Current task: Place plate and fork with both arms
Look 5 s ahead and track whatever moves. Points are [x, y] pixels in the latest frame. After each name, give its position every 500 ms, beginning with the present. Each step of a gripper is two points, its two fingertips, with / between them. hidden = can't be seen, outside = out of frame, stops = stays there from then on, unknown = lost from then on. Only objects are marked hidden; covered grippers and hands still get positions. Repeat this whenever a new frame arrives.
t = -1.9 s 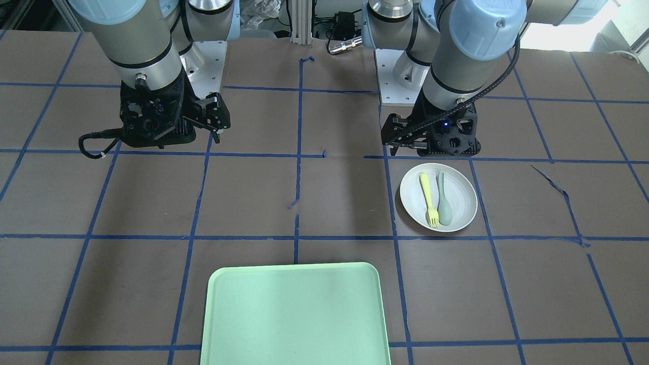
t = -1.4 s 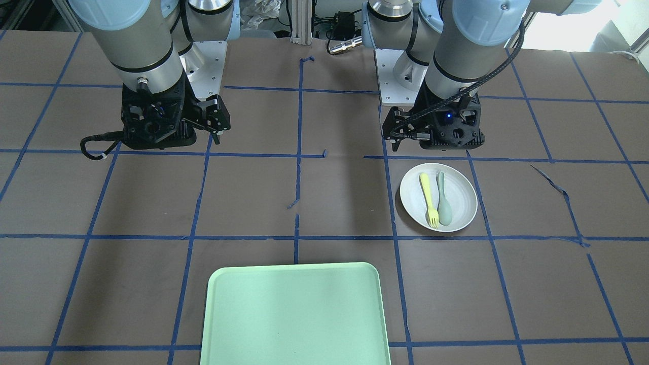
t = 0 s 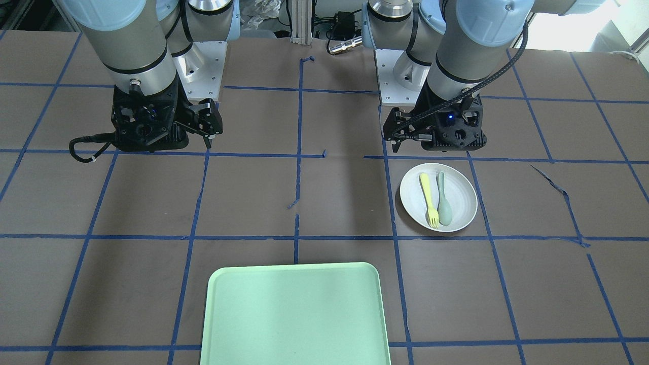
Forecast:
white round plate: [438, 197] [438, 197] [438, 197] [438, 197] [438, 197] [439, 197] [440, 197] [443, 203] [440, 224] [406, 262] [338, 296]
yellow plastic fork: [429, 200] [429, 200] [429, 200] [429, 200] [429, 200] [430, 199] [430, 199] [434, 205] [431, 227] [397, 265] [331, 299]
pale green spoon: [443, 200] [443, 200] [443, 200] [443, 200] [443, 200] [444, 199] [445, 199] [448, 205] [447, 225] [413, 258] [347, 292]
robot's left gripper: [441, 149]/[397, 150] [444, 152]/[400, 153] [491, 161]/[451, 168] [521, 182]/[487, 186] [497, 190]/[470, 190] [483, 194]/[461, 191] [474, 195]/[462, 193] [474, 201]/[472, 200] [484, 214]/[482, 213] [445, 253]/[444, 253] [371, 293]/[369, 294]

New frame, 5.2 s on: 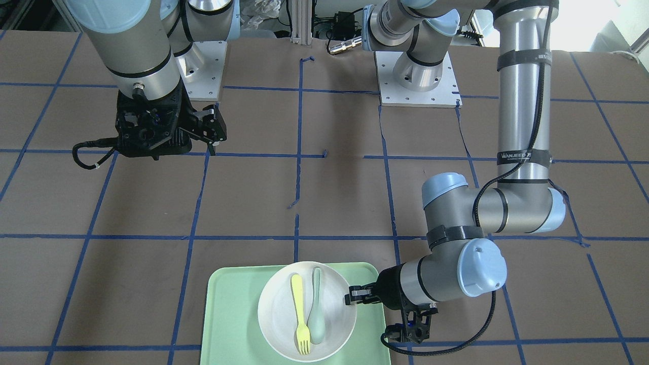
robot's left gripper: [351, 299]/[349, 299] [339, 305]/[337, 305] [371, 310]/[345, 311] [437, 287]/[402, 291] [472, 257]/[432, 258] [462, 245]/[422, 246] stops
robot's right gripper: [211, 152]/[160, 156] [212, 154]/[161, 158] [216, 180]/[165, 184] [238, 263]/[191, 267] [278, 297]/[246, 304] [294, 307]/[268, 313] [301, 303]/[276, 310] [297, 303]/[273, 310] [293, 303]/[273, 309] [298, 299]/[276, 306] [295, 298]/[280, 303]

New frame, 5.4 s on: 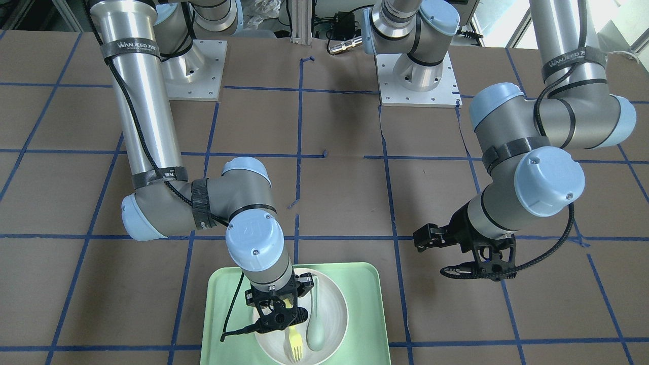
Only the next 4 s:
yellow plastic fork: [292, 322] [261, 328] [232, 334] stops
robot's left gripper: [460, 248]/[421, 248] [461, 247]/[421, 248] [461, 253]/[422, 253] [457, 252]/[418, 252] [456, 253]/[418, 253] [465, 232]/[425, 234] [452, 192]/[409, 196] [441, 150]/[397, 155] [437, 134]/[393, 137]
robot's right gripper: [291, 300]/[281, 303] [289, 301]/[279, 303] [240, 313]/[229, 314] [232, 316]/[222, 316] [241, 310]/[217, 312] [227, 267]/[181, 270] [205, 191]/[155, 192] [210, 158]/[160, 158] [214, 144]/[164, 146]

